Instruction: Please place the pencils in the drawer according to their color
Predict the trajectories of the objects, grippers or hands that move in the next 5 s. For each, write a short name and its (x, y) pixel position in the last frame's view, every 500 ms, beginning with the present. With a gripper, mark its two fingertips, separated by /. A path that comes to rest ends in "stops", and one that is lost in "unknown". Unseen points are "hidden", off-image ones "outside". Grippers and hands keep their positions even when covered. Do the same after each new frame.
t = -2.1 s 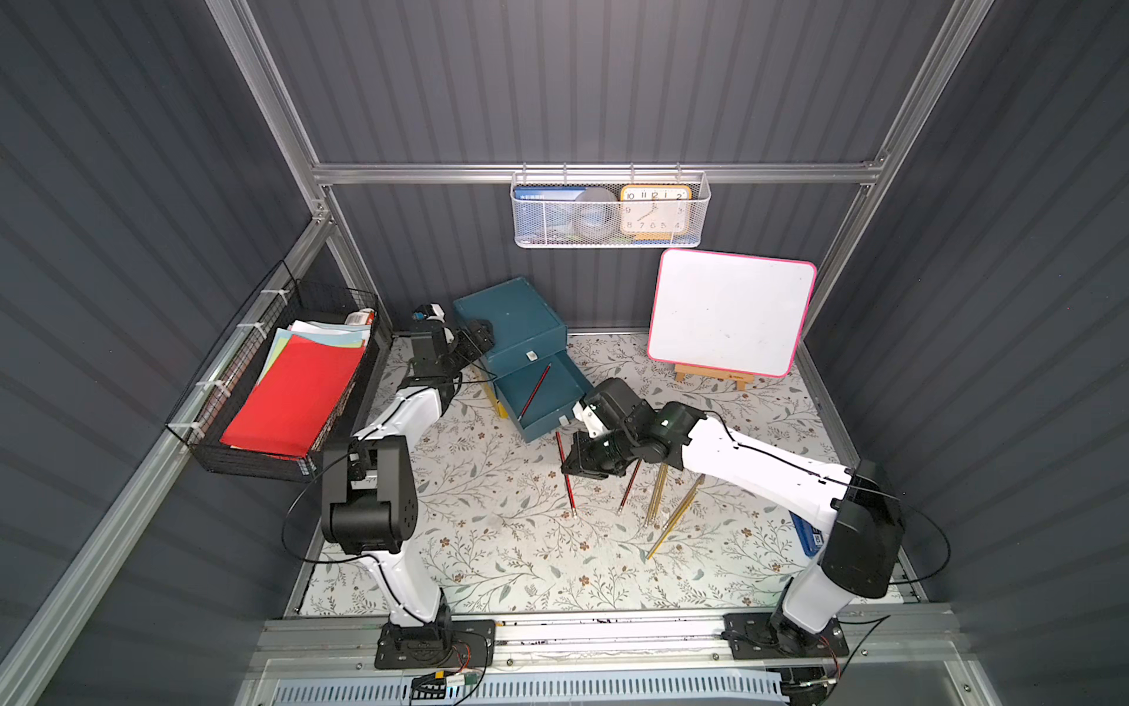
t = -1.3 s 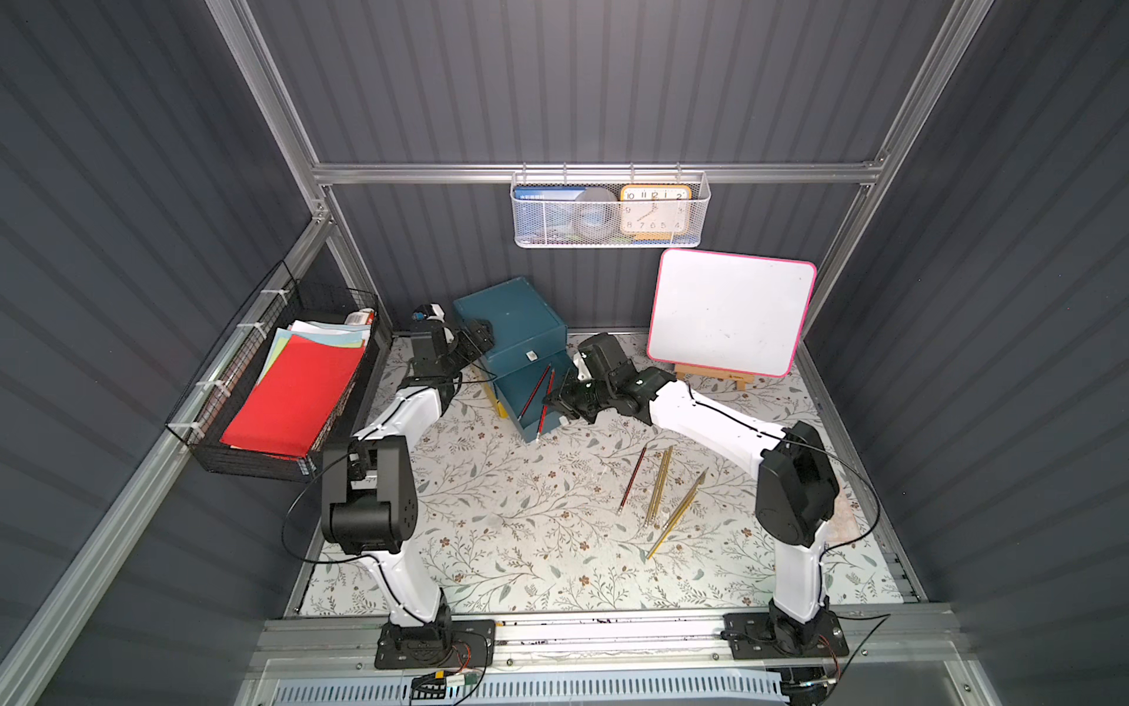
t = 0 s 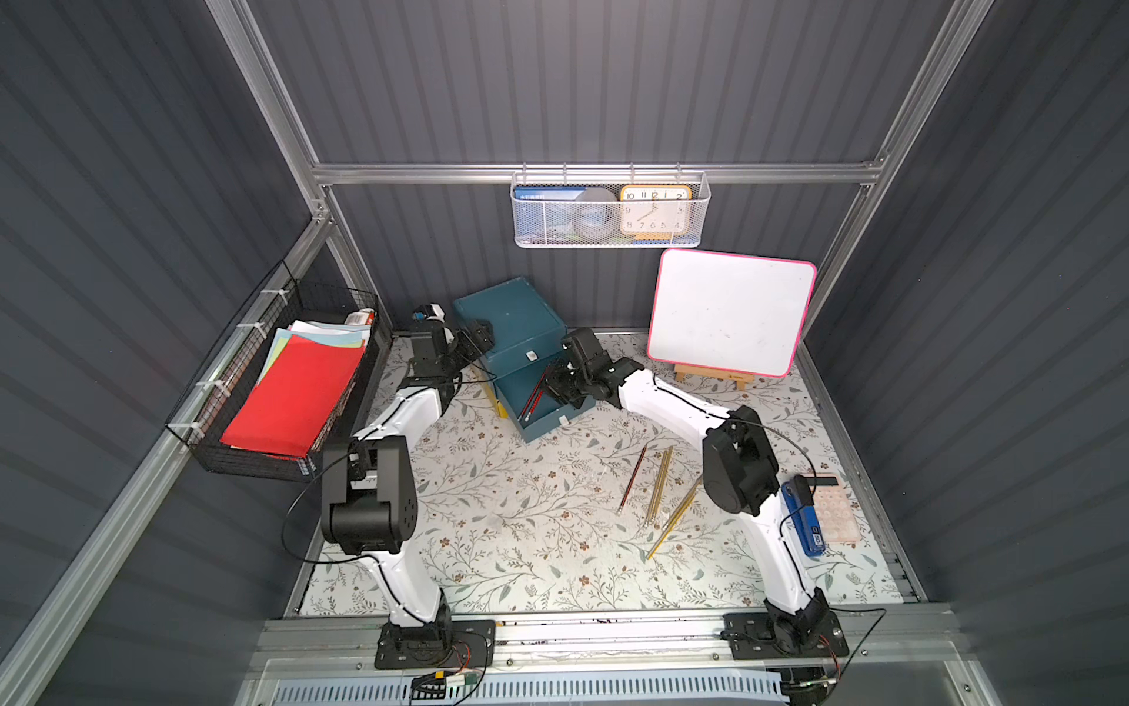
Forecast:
red pencil: (632, 477) (632, 477) (632, 477) (632, 477) (632, 477) (633, 477) (637, 478) (635, 478) (628, 469) (608, 433) (580, 405)
right gripper: (540, 383)/(545, 388) (541, 379)/(548, 388) (562, 379)/(569, 388) (594, 410)/(603, 419) (621, 456)/(633, 462) (628, 472)/(639, 475) (633, 473)/(640, 474) (633, 471)/(640, 473) (626, 462)/(633, 466) (607, 424)/(613, 428) (583, 390)/(588, 395)

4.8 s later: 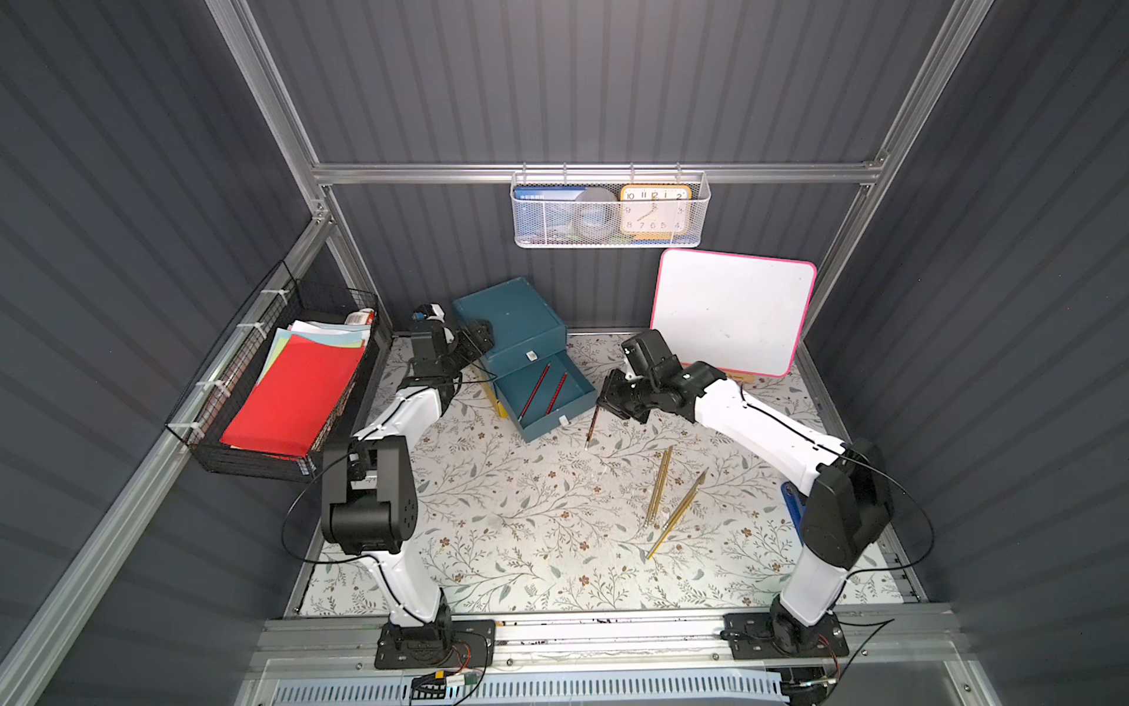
red pencil: (556, 394) (556, 394) (556, 394) (556, 394) (556, 394) (556, 394) (552, 387) (546, 377) (540, 367) hidden hidden
red pencil: (596, 411) (560, 397) (539, 392) (536, 392) (540, 395) (540, 395) (537, 390) (532, 380) (527, 371) hidden hidden
red pencil: (533, 392) (533, 392) (533, 392) (533, 392) (533, 392) (533, 392) (529, 387) (523, 380) (517, 372) hidden hidden
teal drawer: (545, 395) (545, 395) (545, 395) (545, 395) (545, 395) (545, 395) (542, 390) (536, 382) (531, 374) (524, 365) (522, 362)
right gripper: (596, 401)/(602, 406) (566, 378)/(571, 383) (548, 372)/(553, 378) (545, 372)/(550, 378) (545, 371)/(552, 379) (561, 369)/(569, 378) (564, 374)/(570, 382) (556, 382)/(562, 389) (549, 390)/(554, 395) (538, 381)/(543, 387) (533, 378)/(538, 383)

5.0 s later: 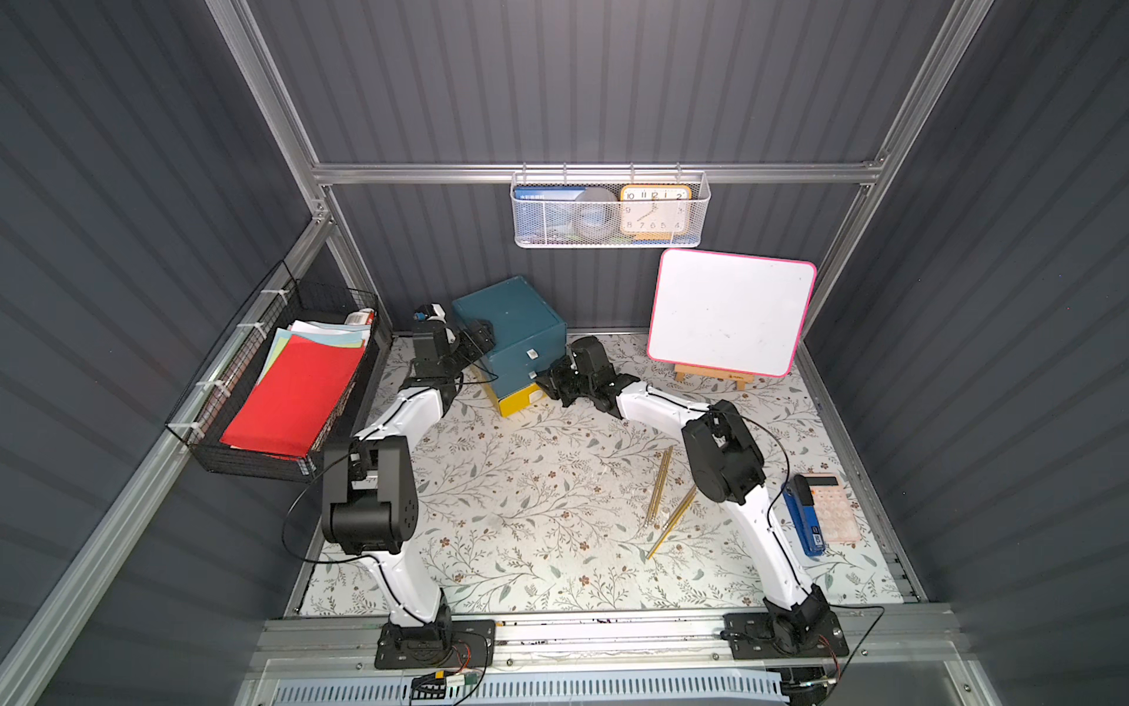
yellow drawer: (517, 383) (517, 383) (517, 383) (517, 383) (526, 392) (534, 401) (541, 408) (545, 412) stops
right gripper: (533, 378)/(538, 383) (547, 383)/(552, 390) (542, 387)/(548, 394) (538, 392)/(543, 397) (548, 405)/(553, 411) (557, 419)/(562, 424) (564, 427)/(570, 433) (568, 426)/(574, 434) (579, 416)/(586, 425) (630, 455)/(641, 463) (645, 474)/(657, 480)

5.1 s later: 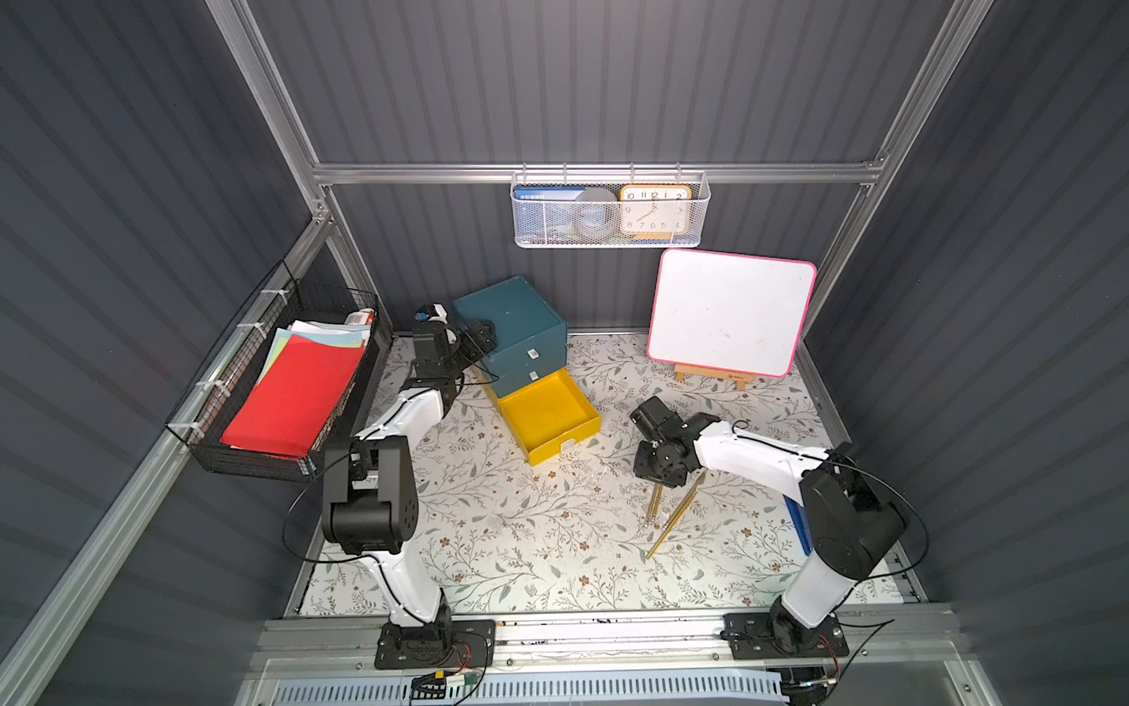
yellow pencil: (658, 484) (657, 484) (654, 486) (653, 487) (650, 485) (628, 466) (595, 422) (561, 411) (543, 409) (540, 417) (550, 416)
right gripper: (646, 477)/(658, 482) (650, 483)/(660, 486) (651, 485)/(658, 487) (649, 483)/(656, 485) (646, 479)/(653, 481) (626, 461)/(632, 464) (595, 413)/(600, 418) (563, 401)/(568, 406) (545, 399)/(550, 404) stops

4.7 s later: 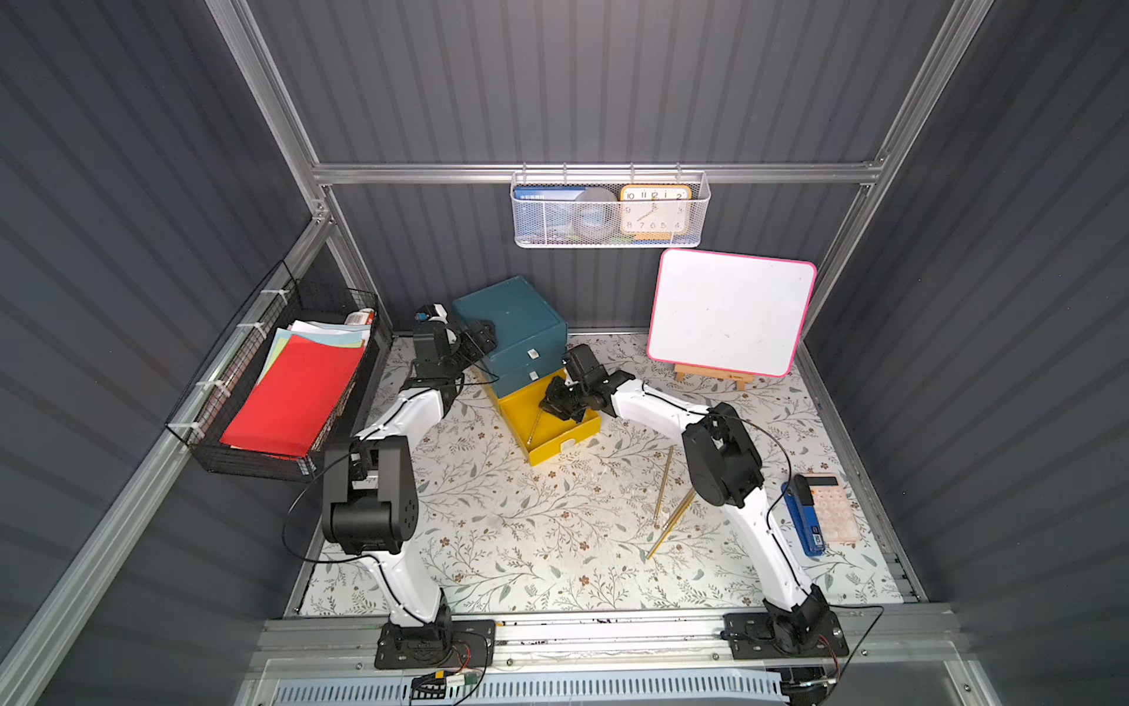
yellow pencil: (663, 485) (663, 485) (663, 485) (663, 485) (663, 485) (663, 485) (663, 485) (654, 482) (619, 450) (583, 419) (553, 411)
right gripper: (540, 406)/(547, 413) (543, 400)/(550, 408) (586, 407)/(593, 415) (640, 457)/(650, 464) (655, 475)/(666, 479) (658, 479)/(667, 482) (659, 480)/(666, 483) (651, 476)/(658, 480) (618, 441)/(624, 445) (585, 407)/(590, 412) (555, 397)/(560, 403)

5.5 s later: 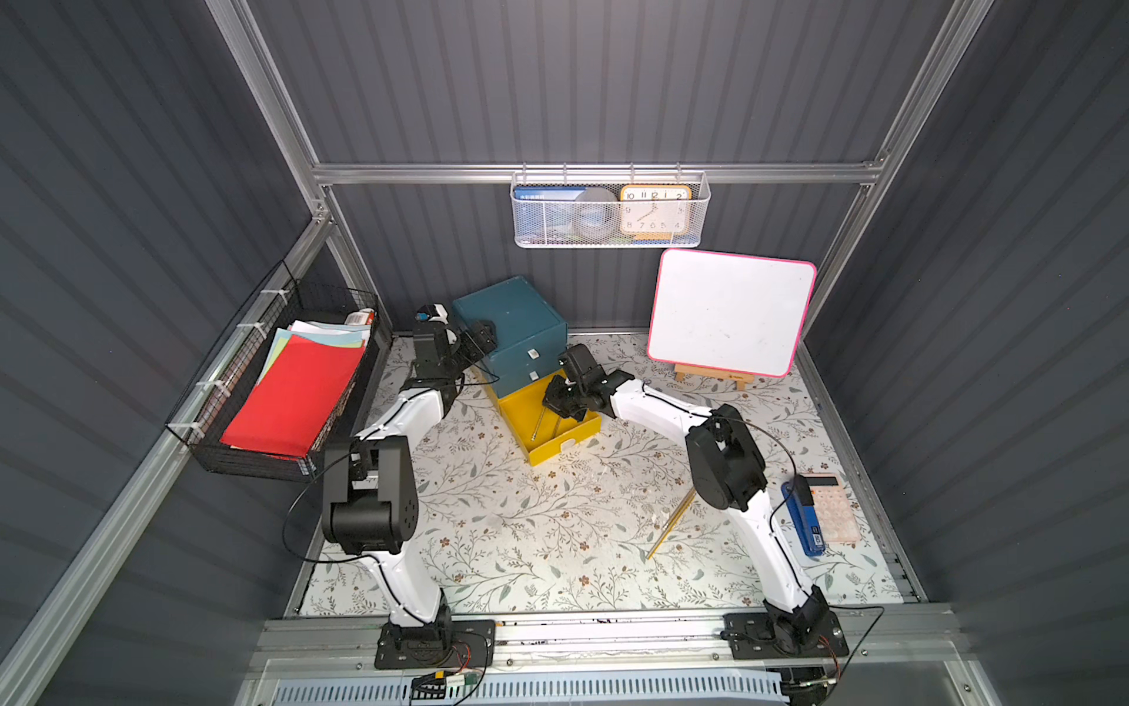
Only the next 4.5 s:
yellow pencil: (672, 524) (672, 524) (672, 524) (672, 524) (672, 524) (672, 524) (672, 524) (672, 524) (743, 559) (782, 550)
right gripper: (543, 402)/(549, 408) (538, 406)/(543, 411) (538, 404)/(545, 413) (587, 427)/(595, 435) (636, 449)/(645, 458) (674, 467)/(685, 475) (689, 477)/(700, 483) (693, 481)/(701, 485) (694, 481)/(701, 485) (682, 472)/(688, 478)

